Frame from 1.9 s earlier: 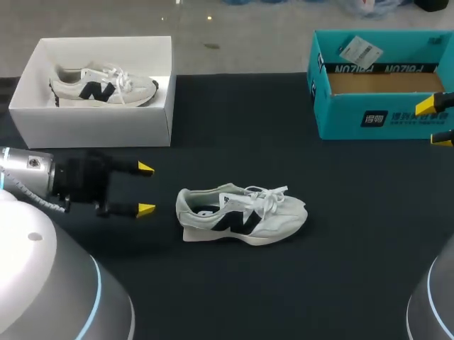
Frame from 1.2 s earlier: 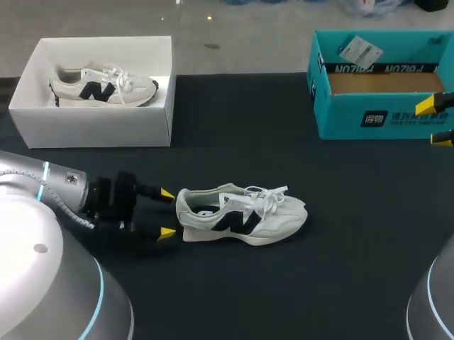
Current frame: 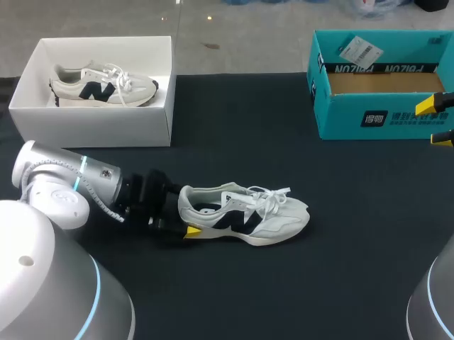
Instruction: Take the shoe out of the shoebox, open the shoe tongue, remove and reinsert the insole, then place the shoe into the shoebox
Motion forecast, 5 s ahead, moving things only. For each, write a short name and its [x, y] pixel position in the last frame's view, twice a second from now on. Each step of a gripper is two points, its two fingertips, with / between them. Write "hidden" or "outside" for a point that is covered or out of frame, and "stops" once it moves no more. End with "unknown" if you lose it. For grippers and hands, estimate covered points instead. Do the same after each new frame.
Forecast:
robot's right gripper: [416, 113]/[430, 138] [416, 113]/[430, 138] [416, 113]/[430, 138] [416, 113]/[430, 138] [378, 123]/[401, 145] [321, 155]/[356, 172] [303, 168]/[342, 184] [287, 183]/[329, 193] [252, 181]/[295, 185] [220, 194]/[262, 195] [199, 201]/[241, 200]

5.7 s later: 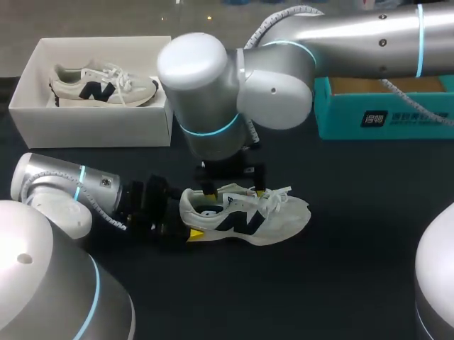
robot's right gripper: [218, 198]/[256, 195] [219, 209]/[255, 203] [231, 202]/[266, 194] [243, 191]/[256, 189] [271, 187]/[273, 187] [290, 194]/[291, 194] [289, 208]/[295, 209] [273, 186]/[302, 194] [239, 165]/[278, 170] [226, 174]/[263, 165] [219, 176]/[249, 156]

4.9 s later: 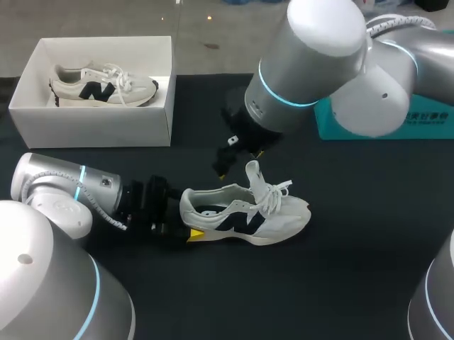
robot's right gripper: [220, 174]/[252, 156] [228, 185]/[245, 155] [232, 190]/[234, 169] [235, 183]/[235, 183] [231, 183]/[231, 183] [222, 192]/[222, 192] [230, 205]/[230, 205] [230, 219]/[230, 218] [228, 216]/[228, 216] [232, 219]/[232, 215] [229, 218]/[229, 209]

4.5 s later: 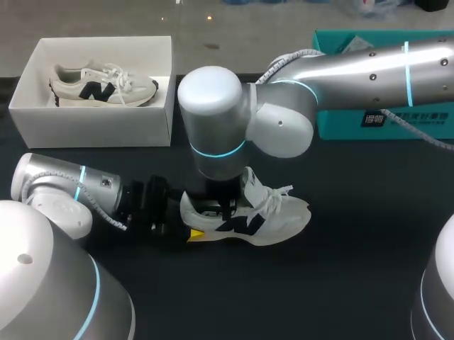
black insole: [245, 219] [245, 219] [245, 220] [245, 220] [245, 219] [245, 217] [239, 206] [234, 203] [230, 202] [226, 201] [219, 188]
robot's right gripper: [232, 219]/[232, 215] [229, 218]/[229, 209] [229, 225]/[229, 213] [230, 224]/[230, 217] [232, 219]/[232, 218] [237, 213]/[237, 213] [230, 193]/[230, 193] [216, 182]/[216, 182] [217, 195]/[217, 185] [220, 195]/[220, 194] [205, 182]/[205, 181]

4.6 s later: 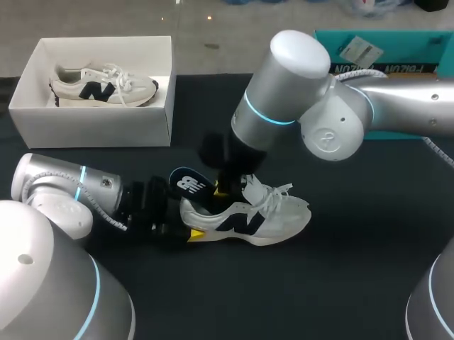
black insole: [225, 201] [217, 185] [209, 168] [206, 145] [222, 94] [245, 90] [261, 96] [295, 105] [299, 124] [303, 144] [305, 149]
robot's right gripper: [218, 195]/[218, 193] [200, 176]/[200, 175] [204, 156]/[204, 155] [203, 143]/[203, 142] [220, 90]/[220, 90] [246, 84]/[246, 83] [262, 87]/[262, 87] [300, 96]/[300, 96] [303, 123]/[303, 123] [310, 141]/[310, 140] [312, 143]/[312, 142]

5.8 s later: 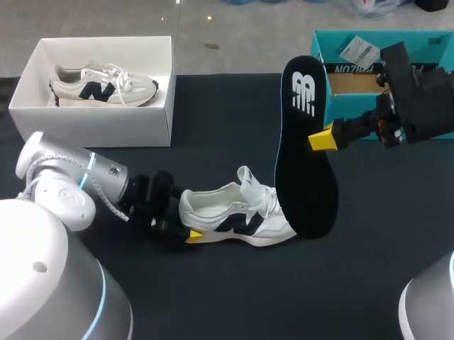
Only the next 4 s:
robot's left gripper: [203, 209]/[201, 237] [197, 208]/[196, 236] [194, 200]/[192, 228] [192, 198]/[190, 227] [187, 198]/[189, 226] [184, 195]/[184, 225] [182, 196]/[182, 226] [182, 196]/[182, 226] [187, 180]/[187, 211]

